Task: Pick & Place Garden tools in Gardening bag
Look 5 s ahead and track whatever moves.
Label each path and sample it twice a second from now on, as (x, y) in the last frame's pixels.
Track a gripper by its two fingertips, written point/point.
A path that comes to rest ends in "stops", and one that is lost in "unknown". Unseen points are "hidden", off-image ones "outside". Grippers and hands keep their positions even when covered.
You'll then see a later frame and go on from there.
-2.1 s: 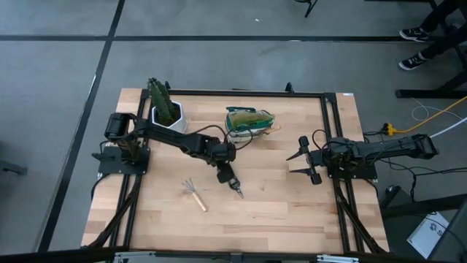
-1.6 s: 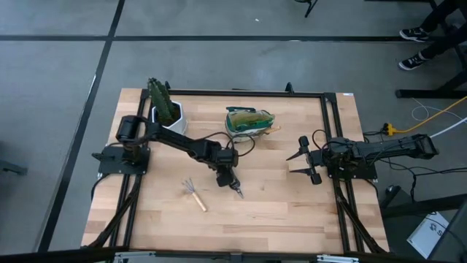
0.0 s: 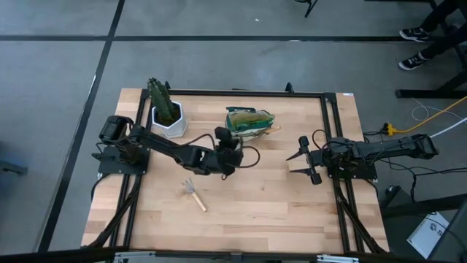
green-handled pruning shears: hidden (250, 134) (249, 132) (250, 131) (248, 129) hidden hidden hidden hidden (214, 169) (213, 178)
robot's left gripper: (238, 140)/(238, 140) (243, 121)/(243, 122) (242, 111)/(242, 111) (245, 112)/(245, 112) (245, 107)/(245, 107) (247, 110)/(247, 110) (248, 103)/(248, 103) (242, 101)/(242, 101) (234, 131)/(234, 131) (222, 158)/(222, 158) (217, 168)/(217, 168)

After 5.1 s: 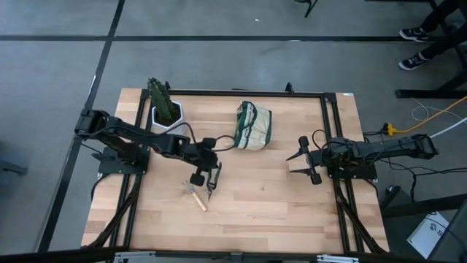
robot's left gripper: (217, 168)/(217, 168) (213, 170)/(213, 170) (214, 170)/(214, 171) (216, 167)/(215, 170) (220, 164)/(218, 171) (226, 159)/(225, 166) (225, 152)/(226, 159) stops
robot's right gripper: (289, 172)/(286, 161) (289, 172)/(286, 161) (289, 172)/(286, 161) (289, 172)/(286, 161) (290, 173)/(286, 162) (295, 167)/(290, 157) (297, 165)/(292, 154) (283, 151)/(283, 141) (266, 150)/(268, 140) (256, 154)/(257, 143) (252, 150)/(254, 140)

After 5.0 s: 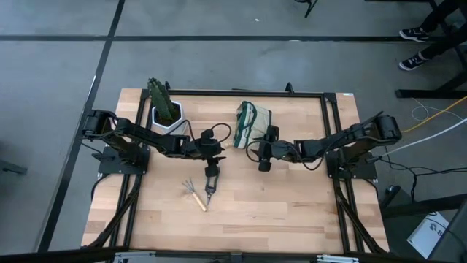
green and cream gardening bag: (252, 126) (252, 127) (259, 125) (265, 123) (253, 146) (250, 152) (251, 153) (250, 150) (243, 147) stops
robot's left gripper: (225, 151)/(226, 158) (225, 151)/(226, 158) (225, 151)/(226, 158) (225, 150)/(225, 156) (233, 143)/(233, 150) (236, 153)/(235, 160) (237, 156)/(237, 157) (236, 153)/(236, 154) (231, 148)/(231, 148) (229, 143)/(229, 143) (232, 148)/(232, 148)
robot's right gripper: (251, 149)/(254, 139) (252, 147)/(253, 140) (253, 142)/(253, 142) (265, 137)/(265, 137) (267, 150)/(267, 150) (267, 157)/(267, 157) (267, 153)/(267, 153) (266, 151)/(266, 150) (264, 160)/(266, 150) (264, 164)/(265, 155) (253, 173)/(253, 162)

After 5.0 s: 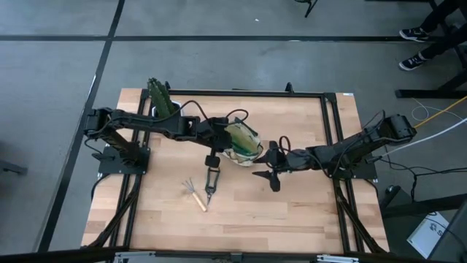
green-handled pruning shears: (212, 185) (212, 185) (212, 185) (212, 185) (212, 185) (211, 185) (205, 184) (197, 182) hidden (220, 151) (226, 153)
small wooden-handled rake: (195, 195) (195, 195) (195, 195) (195, 195) (195, 195) (195, 195) (195, 195) hidden (166, 175) stops
robot's left gripper: (232, 148)/(232, 148) (234, 147)/(232, 153) (235, 147)/(233, 155) (224, 152)/(222, 159) (206, 169)/(209, 175) (207, 171)/(211, 175) (206, 172)/(209, 177) (205, 170)/(206, 171) (208, 152)/(209, 153) (215, 139)/(217, 141) (233, 147)/(233, 148)

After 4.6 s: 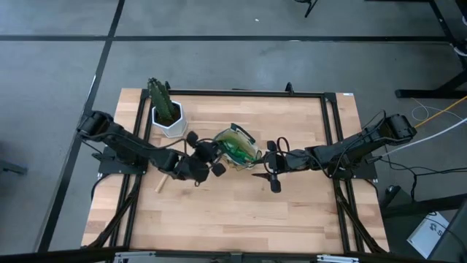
green-handled pruning shears: (220, 151) (227, 153) (225, 150) (224, 148) (226, 146) (229, 149) (229, 159) (227, 169) (228, 170) (228, 172) (221, 172)
robot's left gripper: (221, 142)/(222, 143) (234, 148)/(234, 149) (230, 146)/(231, 147) (227, 139)/(228, 140) (229, 138)/(229, 139) (226, 136)/(227, 138) (222, 150)/(223, 158) (217, 154)/(214, 166) (231, 162)/(228, 173) (227, 168)/(226, 171) (222, 166)/(221, 170)
robot's right gripper: (252, 174)/(252, 164) (252, 174)/(252, 164) (252, 174)/(251, 164) (247, 162)/(248, 151) (228, 154)/(231, 142) (229, 147)/(230, 144) (229, 153)/(229, 150) (229, 172)/(228, 168) (231, 175)/(230, 172) (231, 176)/(230, 173) (233, 179)/(231, 166)

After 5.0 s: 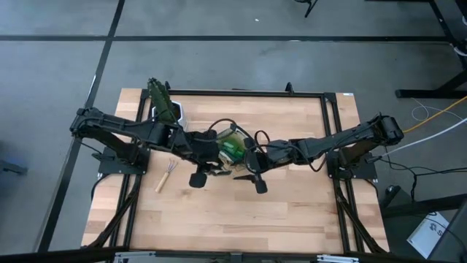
green-handled pruning shears: (221, 172) (217, 178) (212, 166) (216, 159) (219, 158) (221, 157) hidden hidden hidden hidden hidden
green and cream gardening bag: (235, 147) (236, 148) (236, 148) (236, 148) (236, 147) (235, 149) (231, 156) (228, 162) (224, 167) (220, 171) (218, 174)
robot's left gripper: (222, 166)/(221, 170) (215, 172)/(213, 176) (210, 162)/(208, 165) (212, 153)/(211, 156) (219, 157)/(218, 160) (221, 152)/(220, 156) (221, 149)/(219, 157) (218, 141)/(216, 154) (213, 145)/(211, 156) (206, 166)/(203, 175) (200, 176)/(198, 185)
robot's right gripper: (233, 179)/(231, 166) (252, 187)/(248, 174) (253, 187)/(249, 173) (250, 183)/(248, 169) (250, 182)/(248, 168) (250, 182)/(248, 168) (250, 182)/(248, 168) (250, 183)/(248, 168) (250, 183)/(248, 169) (239, 188)/(238, 175) (229, 187)/(229, 175)

